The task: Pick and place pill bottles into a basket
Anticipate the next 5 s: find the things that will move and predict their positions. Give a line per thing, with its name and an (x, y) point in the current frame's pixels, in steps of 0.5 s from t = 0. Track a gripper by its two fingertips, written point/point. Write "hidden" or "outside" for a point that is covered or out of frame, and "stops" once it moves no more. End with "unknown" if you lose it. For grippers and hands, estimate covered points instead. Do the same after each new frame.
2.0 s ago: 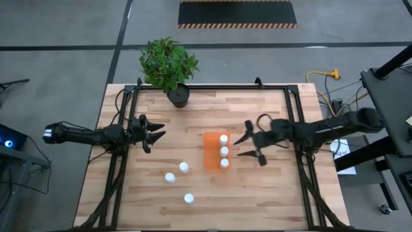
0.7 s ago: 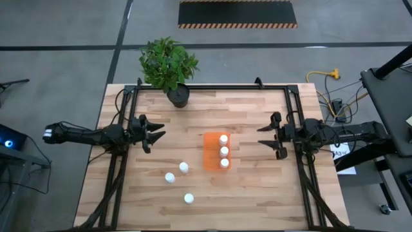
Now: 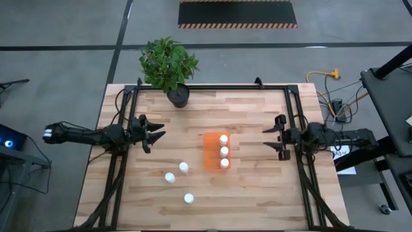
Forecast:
robot's left gripper: (164, 126)/(165, 131) (164, 126)/(165, 131) (164, 126)/(165, 131) (164, 125)/(165, 131) (158, 115)/(159, 120) (144, 137)/(138, 145) (133, 157)/(124, 165) (164, 176)/(156, 185) (177, 178)/(174, 189) (177, 182)/(175, 192) (167, 184)/(164, 193)

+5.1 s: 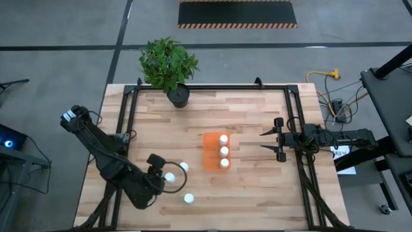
robot's left gripper: (166, 181)/(163, 190) (171, 171)/(167, 180) (170, 170)/(165, 182) (173, 172)/(168, 183) (174, 173)/(170, 184) (174, 174)/(169, 185) (176, 173)/(171, 184) stops

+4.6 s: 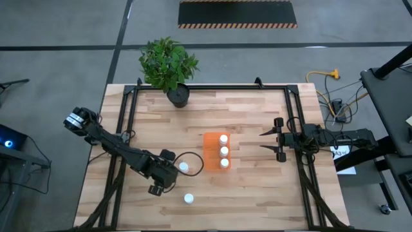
white pill bottle: hidden hidden (191, 171) hidden hidden hidden (211, 140) (210, 140) (210, 140) hidden hidden
robot's left gripper: (174, 175)/(172, 181) (175, 177)/(173, 183) (184, 172)/(182, 179) (201, 155)/(200, 162) (212, 141)/(210, 148) (212, 132)/(211, 138) (213, 135)/(212, 141) (212, 134)/(211, 140) (212, 134)/(211, 140) (212, 131)/(211, 139) (214, 131)/(213, 139)

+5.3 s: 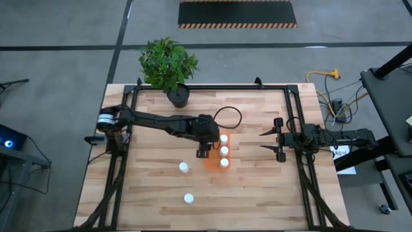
white pill bottle: (184, 168) (184, 168) hidden hidden (184, 168) (184, 168) hidden hidden (190, 168) (203, 164) (207, 153)
robot's left gripper: (215, 134)/(214, 142) (214, 151)/(213, 160) (205, 168)/(202, 177) (189, 163)/(187, 172) (187, 162)/(185, 171) (188, 160)/(185, 172) (187, 160)/(184, 171) (187, 162)/(185, 172) (192, 164)/(190, 170) (203, 159)/(201, 165) (209, 148)/(208, 154)

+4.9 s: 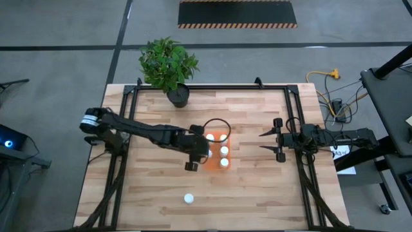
robot's left gripper: (207, 148)/(206, 154) (213, 148)/(212, 154) (213, 146)/(212, 152) (213, 144)/(212, 153) (214, 147)/(212, 156) (208, 179)/(203, 188) (199, 192)/(194, 201) (195, 196)/(190, 206) stops

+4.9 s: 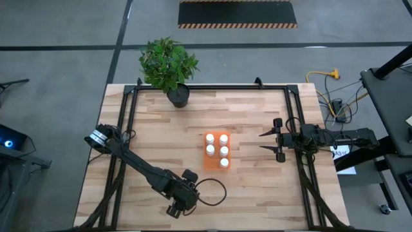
robot's left gripper: (194, 195)/(190, 205) (194, 196)/(190, 204) (200, 190)/(197, 197) (212, 170)/(210, 177) (212, 158)/(210, 164) (213, 158)/(211, 164) (213, 157)/(212, 163) (214, 160)/(212, 166) (217, 159)/(214, 168) (226, 156)/(224, 166) (231, 152)/(229, 162)

